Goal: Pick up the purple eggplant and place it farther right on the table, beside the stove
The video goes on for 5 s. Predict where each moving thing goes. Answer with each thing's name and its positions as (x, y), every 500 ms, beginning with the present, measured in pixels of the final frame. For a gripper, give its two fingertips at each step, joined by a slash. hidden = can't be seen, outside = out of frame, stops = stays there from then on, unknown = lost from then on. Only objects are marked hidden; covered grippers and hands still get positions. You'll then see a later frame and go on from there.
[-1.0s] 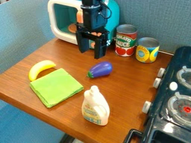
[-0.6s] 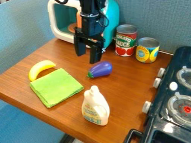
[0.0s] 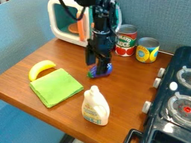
purple eggplant: (100, 70) (100, 70) (100, 70) (99, 68) (93, 59) (105, 59) (117, 73) (122, 80) (127, 84) stops
black robot gripper: (90, 64)/(101, 74) (91, 65)/(101, 74) (90, 67)/(99, 76) (89, 69)/(97, 75) (83, 61)/(92, 67) (94, 62)/(104, 68) (105, 76)/(116, 82) (110, 84)/(122, 89) (115, 88)/(127, 93) (115, 88)/(129, 94) (105, 81)/(123, 87)

